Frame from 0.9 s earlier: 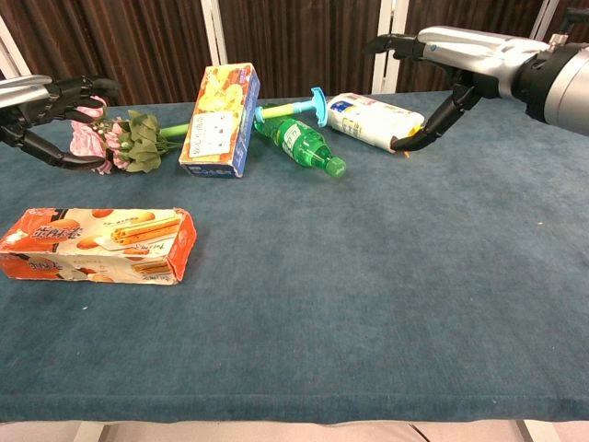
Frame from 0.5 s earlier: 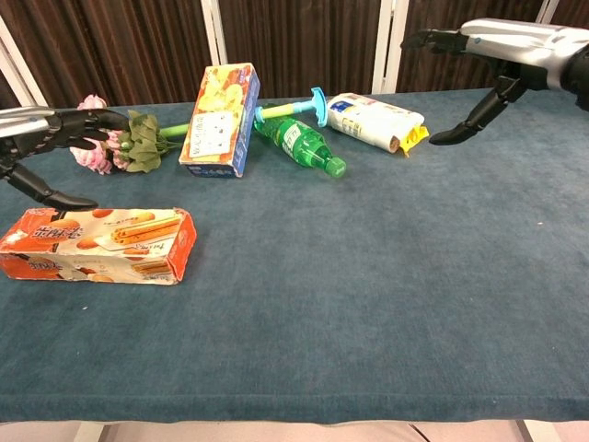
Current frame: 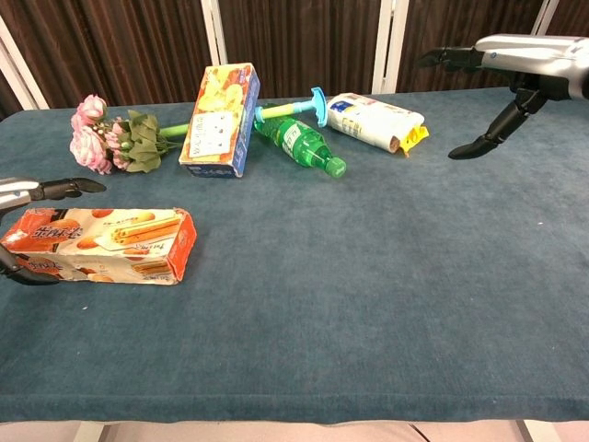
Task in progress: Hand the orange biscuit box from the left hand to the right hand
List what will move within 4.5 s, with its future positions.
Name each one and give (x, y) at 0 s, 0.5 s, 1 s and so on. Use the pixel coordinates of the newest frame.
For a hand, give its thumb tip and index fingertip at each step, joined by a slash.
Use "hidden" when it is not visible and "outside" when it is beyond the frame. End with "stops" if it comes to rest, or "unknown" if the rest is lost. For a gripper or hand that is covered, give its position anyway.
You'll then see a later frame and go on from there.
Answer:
orange biscuit box: (98, 245) (98, 245) (114, 205) (148, 173) (170, 156) (170, 156) (166, 150) (261, 114) (370, 192) (408, 219)
left robot hand: (59, 280)/(105, 189) (63, 280)/(101, 194) (84, 238)/(105, 163) (122, 205)/(131, 136) (144, 190)/(152, 119) (143, 189)/(152, 115) (137, 183)/(147, 108) (28, 171)/(62, 74) outside outside
right robot hand: (449, 155)/(420, 63) (458, 165)/(424, 73) (434, 157)/(394, 61) (369, 144)/(331, 45) (282, 162)/(249, 71) (241, 175)/(217, 94) (230, 167)/(219, 95) (322, 134)/(318, 64) (421, 212)/(409, 153) (459, 250)/(433, 186)

